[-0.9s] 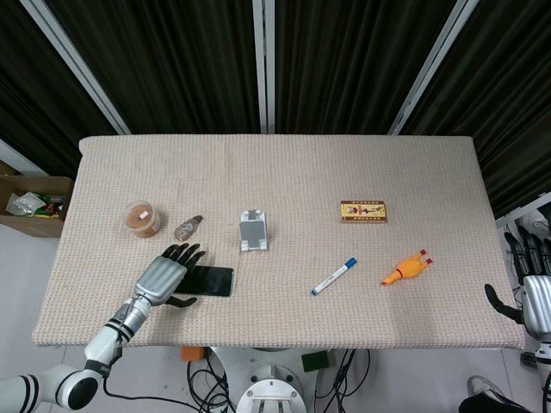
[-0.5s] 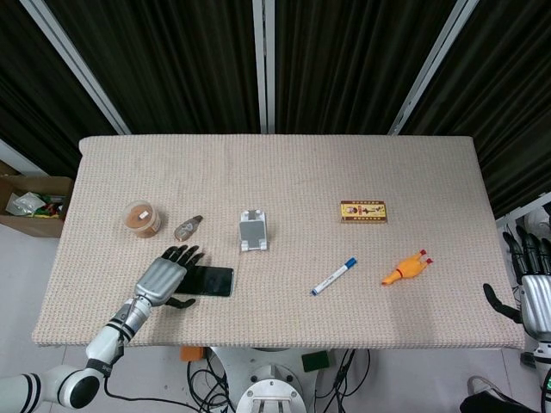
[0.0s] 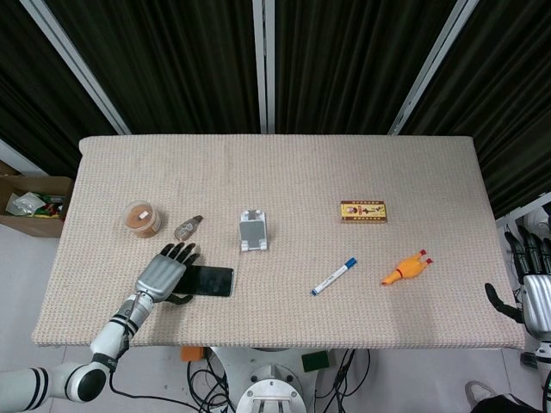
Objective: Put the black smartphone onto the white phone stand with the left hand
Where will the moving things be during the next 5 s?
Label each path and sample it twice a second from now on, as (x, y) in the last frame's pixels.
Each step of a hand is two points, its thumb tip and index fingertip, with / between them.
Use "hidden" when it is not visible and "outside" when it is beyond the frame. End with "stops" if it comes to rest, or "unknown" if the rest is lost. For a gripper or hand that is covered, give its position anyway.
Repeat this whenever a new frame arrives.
black smartphone: (203, 281) (203, 281) (203, 281) (204, 280) (212, 273) (224, 246) (240, 230) (258, 222) (254, 221) stops
left robot hand: (192, 297)/(199, 255) (189, 295)/(195, 260) (182, 292)/(196, 259) (181, 288)/(198, 257) (186, 277)/(203, 249) (195, 236)/(207, 218) (215, 213)/(227, 200) (240, 210)/(256, 193) (237, 209)/(254, 192) (235, 211)/(251, 194) (234, 212)/(251, 194)

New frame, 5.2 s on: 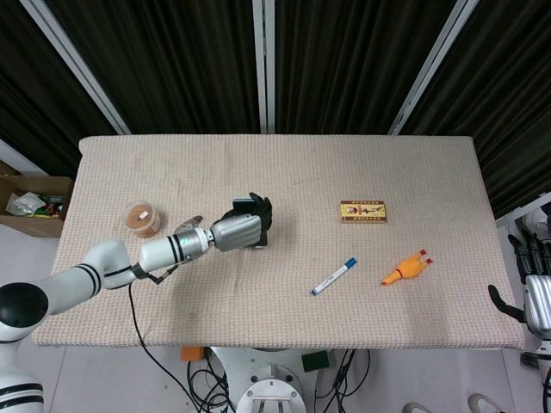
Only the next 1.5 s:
left robot hand: (233, 212)/(251, 194) (229, 207)/(261, 189) (215, 206)/(262, 184) (158, 225)/(189, 190)

